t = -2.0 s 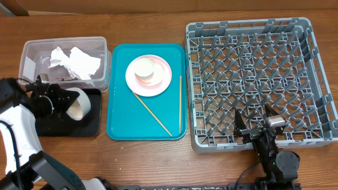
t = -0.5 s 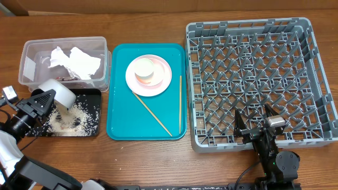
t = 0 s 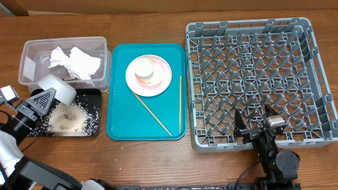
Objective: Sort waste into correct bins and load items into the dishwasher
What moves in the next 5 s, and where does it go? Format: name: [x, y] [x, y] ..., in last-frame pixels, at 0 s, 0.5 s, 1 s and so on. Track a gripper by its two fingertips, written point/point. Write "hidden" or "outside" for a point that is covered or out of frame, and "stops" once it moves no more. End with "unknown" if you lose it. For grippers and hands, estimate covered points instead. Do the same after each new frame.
white bowl: [57, 89] [57, 88] [60, 86] [65, 87] [89, 89] [113, 103] [131, 115] [128, 116] stops
robot's left gripper: [53, 89]/[53, 89] [53, 89]/[53, 89] [57, 87]/[57, 87] [59, 88]/[59, 88] [88, 86]/[88, 86] [117, 99]/[117, 99] [142, 111]/[142, 111] [138, 114]/[138, 114] [131, 114]/[141, 113] [94, 91]/[107, 84] [42, 103]/[65, 81]

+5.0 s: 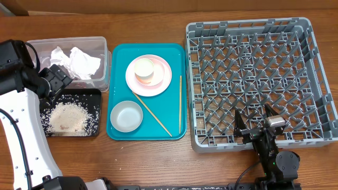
robot's right gripper: [238, 110]/[265, 104] [238, 110]/[265, 104] [235, 111]/[263, 100] [244, 96]/[275, 83] [195, 75]/[214, 71] [149, 109]/[168, 97] [150, 108]/[163, 99] [160, 103]/[162, 101] [150, 111]/[153, 108] [150, 112]/[155, 108] [151, 116]/[158, 110]

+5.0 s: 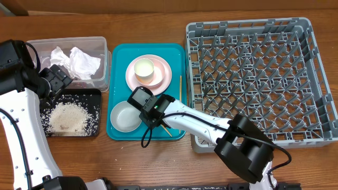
wooden chopstick: [152, 114] [152, 114] [152, 114] [152, 114] [153, 113] [148, 107] hidden hidden [209, 79] [204, 83] [203, 88]
robot's right gripper: [151, 116]/[158, 110] [151, 116]/[156, 111] [151, 116]/[156, 110] [153, 114]/[154, 113] [153, 114]/[153, 114] [148, 105]/[148, 105] [176, 81]/[176, 81] [216, 73]/[217, 73] [208, 79]/[208, 79] [204, 83]/[205, 83] [201, 83]/[203, 82]

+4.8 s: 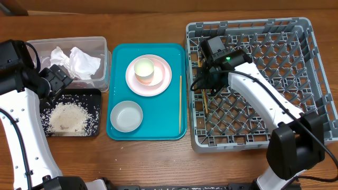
wooden chopstick: [203, 84] [203, 93] stops
robot's right gripper: [203, 82]/[204, 82] [188, 83]/[201, 83] [162, 90]/[177, 90] [156, 100]/[169, 99] [168, 97]/[183, 98] [169, 99]/[184, 101] [167, 99]/[180, 102] [158, 104]/[172, 104] [165, 105]/[178, 105] [168, 101]/[182, 101] [170, 98]/[184, 98]

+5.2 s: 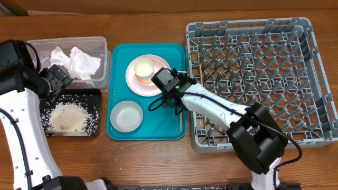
wooden chopstick: [181, 104] [179, 104] [175, 104] [174, 104] [173, 104] [174, 105] [175, 94] [195, 83] [201, 83] [194, 95] [194, 95]
robot's right gripper: [169, 99]/[183, 100] [169, 102]/[182, 103] [170, 103]/[176, 104] [172, 103]/[176, 103] [174, 103]/[174, 103] [175, 104]/[175, 104] [176, 92]/[176, 92] [196, 85]/[197, 85] [202, 82]/[203, 82] [201, 83]/[203, 82] [164, 85]/[170, 85]

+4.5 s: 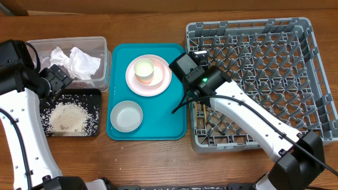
white bowl: [126, 116] [126, 116] [126, 116] [126, 116] [139, 112] [149, 109] stops
robot's right gripper: [201, 83]/[203, 82] [164, 85]/[170, 85] [132, 112]/[138, 109] [136, 115]/[141, 113] [154, 106]/[159, 104] [148, 109]/[153, 107] [141, 120]/[147, 116] [136, 126]/[143, 120] [136, 124]/[143, 118] [140, 127]/[147, 121] [145, 127]/[151, 120]

